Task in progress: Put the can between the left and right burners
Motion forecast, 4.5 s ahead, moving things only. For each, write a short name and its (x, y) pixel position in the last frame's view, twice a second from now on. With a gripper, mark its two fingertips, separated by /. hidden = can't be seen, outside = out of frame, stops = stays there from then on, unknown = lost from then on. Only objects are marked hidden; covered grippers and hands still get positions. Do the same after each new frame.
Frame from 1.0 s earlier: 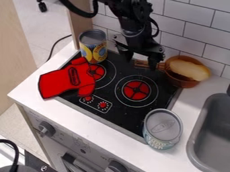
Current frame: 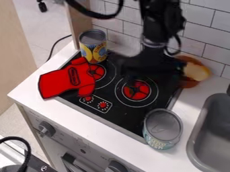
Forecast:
teal tuna can: (162, 130) (162, 130) (162, 130) (161, 123) (155, 114) (141, 101) (127, 88) (121, 85) (115, 81) (110, 79)
black robot gripper: (130, 88)/(171, 88) (159, 124)/(196, 118) (170, 151)/(204, 143) (165, 146)/(195, 134) (155, 137)/(183, 124) (139, 122)/(167, 111) (123, 107)/(151, 99) (121, 103)/(151, 97) (119, 99)/(150, 95) (118, 96)/(149, 94)

